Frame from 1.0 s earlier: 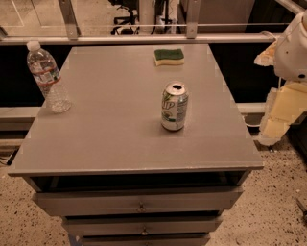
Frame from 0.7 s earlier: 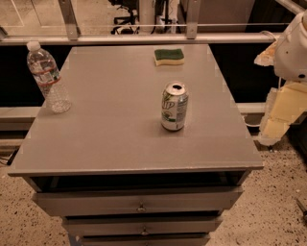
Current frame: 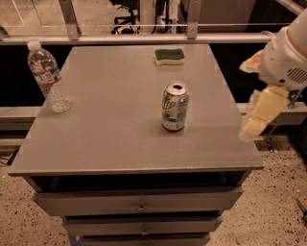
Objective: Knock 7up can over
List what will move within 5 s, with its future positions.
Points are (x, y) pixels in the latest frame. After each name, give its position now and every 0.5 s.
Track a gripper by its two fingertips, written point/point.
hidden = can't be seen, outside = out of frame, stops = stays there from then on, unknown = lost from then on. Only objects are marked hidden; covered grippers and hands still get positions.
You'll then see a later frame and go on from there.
7up can: (175, 106) (175, 106) (175, 106) (174, 105) (171, 102) (165, 97) (152, 88) (147, 90) (148, 90) (150, 90) (146, 91)
robot gripper: (246, 137)/(242, 68) (218, 135)/(222, 76) (200, 131)/(209, 79) (185, 126)/(199, 79) (173, 118)/(192, 75) (162, 108)/(184, 69) (151, 93)/(175, 58) (155, 93)/(176, 60) (164, 94)/(181, 61) (175, 98)/(186, 60) (182, 102)/(188, 63)

